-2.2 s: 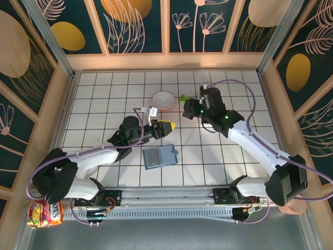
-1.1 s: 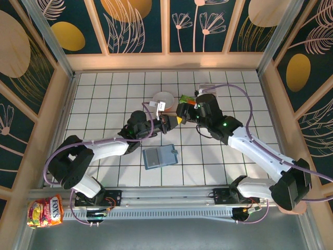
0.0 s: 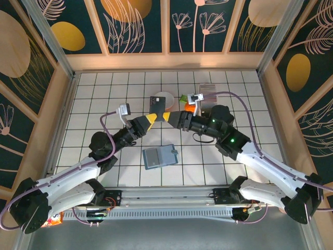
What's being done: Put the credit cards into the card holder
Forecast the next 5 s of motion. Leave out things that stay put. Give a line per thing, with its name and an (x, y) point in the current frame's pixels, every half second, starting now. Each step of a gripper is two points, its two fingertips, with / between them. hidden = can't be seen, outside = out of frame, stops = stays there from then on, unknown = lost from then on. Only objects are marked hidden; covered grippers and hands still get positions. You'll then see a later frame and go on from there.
black credit card: (157, 108) (160, 115) (163, 121) (164, 142) (163, 154) stops
robot's left gripper: (156, 115)/(156, 115) (156, 116)/(156, 116) (148, 131)/(148, 129) (139, 158)/(142, 156) (140, 160)/(143, 158) (141, 158)/(144, 156) (142, 159)/(144, 158) (143, 160)/(145, 159) stops
robot's right gripper: (164, 115)/(168, 115) (160, 111)/(162, 111) (165, 123)/(165, 123) (170, 155)/(170, 155) (163, 154)/(163, 154) (163, 154)/(163, 154) (163, 153)/(163, 153) (164, 154)/(164, 154) (162, 153)/(162, 153) (162, 155)/(162, 155) (164, 153)/(164, 153)

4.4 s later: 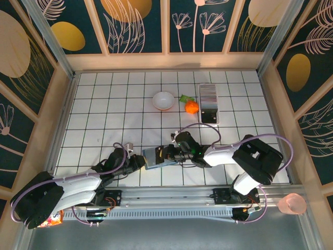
blue card holder: (160, 157) (160, 157) (160, 157) (160, 157) (160, 157) (161, 157) (162, 157) (163, 157) (169, 155) stops
robot's right gripper: (161, 155)/(161, 155) (164, 154)/(164, 154) (164, 154)/(164, 154) (161, 154)/(161, 154) (161, 156)/(161, 156) (158, 156)/(162, 157) (158, 155)/(164, 156) (155, 156)/(164, 156) (155, 155)/(171, 154) stops

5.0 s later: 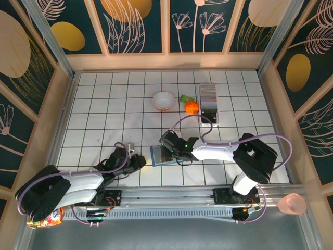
black credit card: (166, 155) (165, 155) (164, 155) (160, 155) (159, 155) (159, 155) (159, 155) (159, 155) (158, 155) stops
robot's left gripper: (146, 161)/(146, 161) (148, 160)/(148, 160) (150, 159)/(150, 159) (150, 159)/(150, 159) (148, 158)/(149, 157) (150, 159)/(153, 158) (149, 158)/(155, 155) (149, 158)/(157, 155) stops
robot's right gripper: (165, 152)/(172, 152) (163, 152)/(172, 152) (163, 153)/(169, 153) (155, 151)/(161, 151) (167, 153)/(167, 153) (167, 154)/(167, 154) stops

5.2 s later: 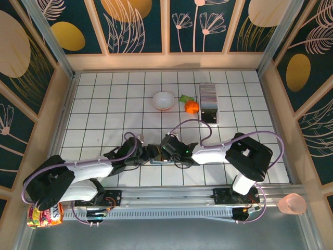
black credit card: (156, 153) (156, 153) (153, 154) (147, 154) stops
blue card holder: (164, 155) (164, 155) (161, 155) (155, 155) stops
robot's left gripper: (152, 156)/(158, 152) (154, 154)/(158, 151) (149, 154)/(149, 153) (141, 154)/(141, 154) (139, 154)/(139, 154) (139, 153)/(139, 153) (139, 154)/(139, 154) (139, 154)/(139, 154) (139, 154)/(139, 154) (139, 154)/(139, 154) (138, 154)/(142, 153)
robot's right gripper: (164, 153)/(164, 153) (164, 153)/(164, 153) (163, 153)/(163, 153) (169, 150)/(177, 150) (158, 150)/(167, 149) (167, 150)/(170, 150) (168, 150)/(171, 149) stops

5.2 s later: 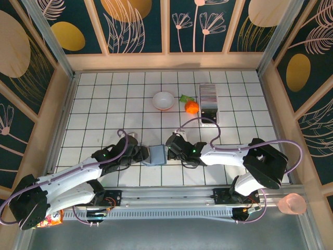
robot's left gripper: (141, 153)/(147, 152) (154, 152)/(158, 151) (150, 154)/(150, 154) (146, 158)/(146, 158) stops
robot's right gripper: (172, 151)/(172, 151) (173, 152)/(173, 152) (171, 151)/(171, 151) (170, 151)/(170, 151) (167, 151)/(167, 151) (161, 150)/(161, 150) (156, 152)/(156, 152) (154, 152)/(154, 152) stops

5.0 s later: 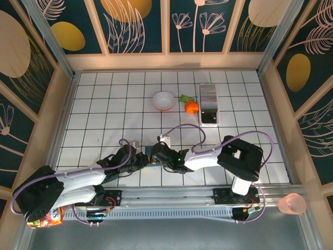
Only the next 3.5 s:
robot's left gripper: (148, 160)/(148, 160) (147, 159)/(147, 159) (129, 150)/(136, 147) (102, 123)/(120, 115) (80, 129)/(97, 119) (81, 123)/(99, 116) (86, 118)/(104, 113) (85, 117)/(104, 112)
robot's right gripper: (153, 154)/(153, 154) (154, 156)/(154, 156) (153, 154)/(157, 153) (181, 110)/(192, 112) (211, 110)/(231, 111) (223, 121)/(241, 123) (223, 114)/(240, 116) (224, 112)/(241, 114)

